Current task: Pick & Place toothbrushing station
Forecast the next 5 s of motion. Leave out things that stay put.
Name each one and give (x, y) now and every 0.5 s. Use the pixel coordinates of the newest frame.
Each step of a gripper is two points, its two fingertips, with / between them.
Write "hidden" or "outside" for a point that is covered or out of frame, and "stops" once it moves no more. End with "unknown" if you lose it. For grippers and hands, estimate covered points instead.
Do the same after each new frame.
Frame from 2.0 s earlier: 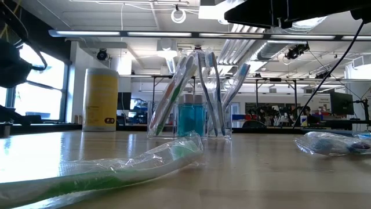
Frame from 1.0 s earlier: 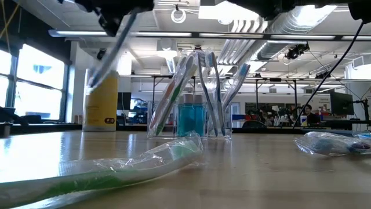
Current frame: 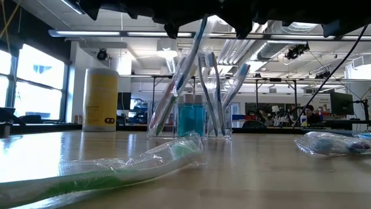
blue toothbrush in clear wrapper: (194, 49) (194, 50) (197, 54) (217, 56) (237, 52) (228, 68) (223, 81) (222, 85) (221, 89) stops
robot's left gripper: (219, 9)/(219, 8) (219, 9)/(219, 8) (218, 17)/(218, 12) (208, 38)/(209, 28) (174, 61)/(174, 54) (169, 67)/(169, 60) (168, 68)/(169, 61) (168, 68)/(169, 61) (168, 68)/(168, 61) (167, 69)/(167, 63) (165, 71)/(165, 65)
robot's right gripper: outside/(204, 4) outside outside outside (235, 14)/(236, 15) (220, 42)/(221, 43) (216, 60)/(217, 61) (214, 57)/(219, 61) (219, 36)/(224, 44) (223, 27)/(228, 33) outside/(239, 4)

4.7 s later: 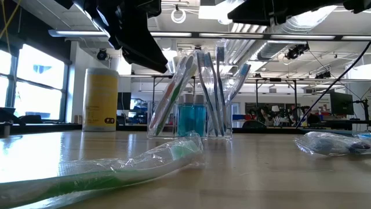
purple-gray toothbrush in clear wrapper: (335, 145) (335, 145) (335, 145) (335, 145) (335, 145) (335, 145) (335, 145) (335, 145) (335, 145) (336, 142) (337, 135)
robot's left gripper: (166, 70)/(166, 64) (161, 75)/(161, 69) (154, 82)/(153, 77) (153, 83)/(152, 78) (147, 92)/(146, 87) (148, 91)/(147, 86) (150, 90)/(149, 84) (149, 91)/(148, 85) (147, 92)/(146, 87) (143, 95)/(141, 91) (143, 95)/(142, 91)
robot's right gripper: (227, 16)/(233, 20) outside outside (277, 2)/(286, 4) (307, 0)/(293, 22) outside (339, 81)/(341, 92) (314, 52)/(319, 75) (314, 123)/(336, 133) (315, 147)/(334, 150) (335, 151)/(337, 151)

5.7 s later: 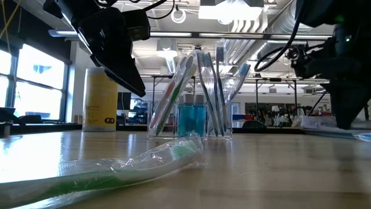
purple-gray toothbrush in clear wrapper: (339, 125) (327, 73) (302, 39) (274, 21) (245, 22) (216, 22) (209, 22) (208, 21) (209, 23) (206, 27) (185, 30)
robot's left gripper: (144, 94)/(143, 90) (145, 93)/(145, 87) (173, 66)/(172, 57) (194, 28)/(193, 17) (199, 12)/outside (201, 4)/outside outside outside outside outside outside
robot's right gripper: (341, 128)/(341, 128) (314, 73)/(314, 73) (279, 22)/(279, 22) outside outside outside outside outside outside outside/(201, 4) outside

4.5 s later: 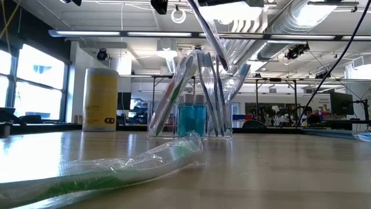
purple-gray toothbrush in clear wrapper: (206, 27) (185, 30) (159, 44) (155, 69) (156, 76) (157, 84) (157, 87) (158, 87) (158, 86) (158, 83) (155, 70)
orange toothbrush in clear wrapper: (167, 94) (167, 94) (167, 94) (157, 98) stops
robot's left gripper: outside outside (169, 12)/(169, 11) (167, 49)/(167, 49) (168, 64)/(168, 63) (166, 78)/(166, 77) (167, 76)/(168, 75) (168, 75)/(168, 74) (172, 71)/(173, 67) (172, 70)/(173, 67) (168, 46)/(168, 42)
robot's right gripper: outside/(201, 4) outside (250, 9)/(253, 5) (247, 15)/(251, 11) (247, 18)/(250, 14) (248, 19)/(251, 15) (248, 19)/(251, 16) (248, 20)/(252, 16) (249, 21)/(252, 17) stops

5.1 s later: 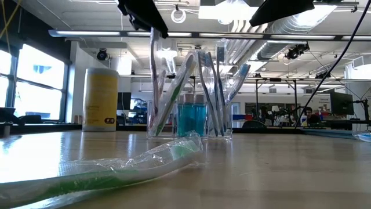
purple-gray toothbrush in clear wrapper: (155, 67) (157, 77) (159, 85) (161, 87) (163, 87) (166, 88) stops
robot's left gripper: (167, 39)/(167, 35) (167, 63)/(168, 62) (174, 62)/(175, 62) (175, 30)/(176, 29) outside outside outside outside outside outside outside
robot's right gripper: (251, 23)/(253, 19) (250, 23)/(253, 19) (251, 23)/(253, 19) (251, 24)/(254, 20) (249, 27)/(252, 23) (247, 30)/(250, 26) (245, 27)/(248, 25) (244, 30)/(247, 28) (244, 32)/(247, 31) (245, 32)/(247, 31) (249, 36)/(249, 36)

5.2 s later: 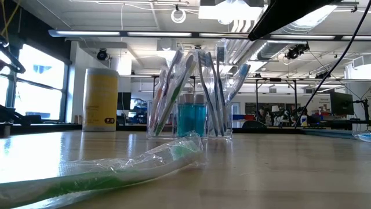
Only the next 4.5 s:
green toothbrush in clear wrapper: hidden (38, 78) (87, 62) (135, 45) (177, 32) (188, 32) (189, 33) (190, 39) (187, 39) (188, 42)
robot's left gripper: outside (36, 88)/(36, 88) (171, 1)/(171, 1) outside outside outside outside outside outside outside
robot's right gripper: (255, 35)/(250, 39) (252, 35)/(247, 40) (245, 30)/(241, 36) (233, 3)/(228, 15) outside outside outside outside outside outside

